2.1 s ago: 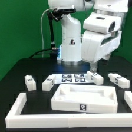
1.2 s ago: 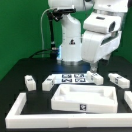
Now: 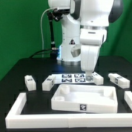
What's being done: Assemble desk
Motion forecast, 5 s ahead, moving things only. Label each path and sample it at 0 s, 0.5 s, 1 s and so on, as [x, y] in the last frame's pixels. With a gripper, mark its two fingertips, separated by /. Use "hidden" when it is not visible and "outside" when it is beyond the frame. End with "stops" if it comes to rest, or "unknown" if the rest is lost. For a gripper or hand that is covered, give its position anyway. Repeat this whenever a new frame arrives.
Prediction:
white square desk top: [85, 98] [85, 98] [85, 98] [85, 98] [85, 98] [84, 100] [83, 99] [92, 102] [99, 104] [100, 105] [100, 105]
gripper: [90, 78]/[92, 72] [91, 90]/[93, 82] [94, 87]/[95, 81] [93, 89]/[94, 83] [88, 95]/[89, 89] [89, 92]/[89, 91] [89, 92]/[89, 92] [91, 94]/[91, 94] [98, 97]/[97, 96] [98, 98]/[97, 95] [98, 101]/[96, 93]

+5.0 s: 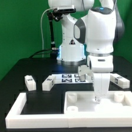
gripper: [98, 101]/[96, 93] [99, 100]/[98, 91] [112, 85]/[115, 78] [115, 83]/[124, 78] [124, 80]/outside [122, 79]/outside [118, 78]/outside [113, 77]/[127, 75] [115, 81]/[129, 79] [116, 80]/[130, 78] [119, 83]/[131, 81]

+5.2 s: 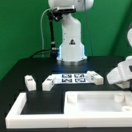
white desk leg: [119, 81] [119, 81] [117, 72] [114, 63] [115, 61] [119, 52] [124, 54] [129, 63] [129, 75] [130, 85] [130, 89]
gripper: [121, 83]/[130, 81] [122, 82]/[129, 81] [121, 78]/[127, 76] [114, 55]/[121, 54] [120, 53]/[128, 51] [116, 32]/[125, 31] [121, 42]/[130, 41] [124, 43]/outside [125, 58]/outside [125, 65]/outside [125, 71]/outside

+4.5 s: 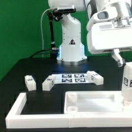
white desk leg: [130, 85] [130, 89] [130, 92] [130, 92] [130, 92] [130, 92] [130, 92] [130, 92] [129, 92] stops
gripper: [125, 65]/outside [125, 71]/outside [125, 74]/outside [123, 75]/outside [120, 75]/outside [117, 70]/outside [124, 74]/outside [126, 75]/outside [120, 84]/outside [126, 83]/outside [122, 82]/outside

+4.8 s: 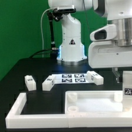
white desk leg: [128, 92] [128, 92] [128, 92] [131, 92] [131, 92] [131, 93] [131, 93] [131, 93] [130, 92] stops
gripper: [123, 82]/outside [121, 81]/[129, 83] [127, 79]/[131, 82] [131, 78]/outside [126, 77]/outside [130, 79]/outside outside outside [121, 83]/[131, 84] [126, 81]/outside [126, 81]/[128, 84]

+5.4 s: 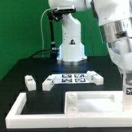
gripper: [126, 80]/[131, 84] [124, 80]/outside [121, 82]/outside [124, 82]/outside [124, 82]/[129, 84] [120, 82]/outside [117, 84]/outside [121, 84]/outside [124, 84]/outside [124, 83]/[130, 86] [123, 83]/[130, 86]

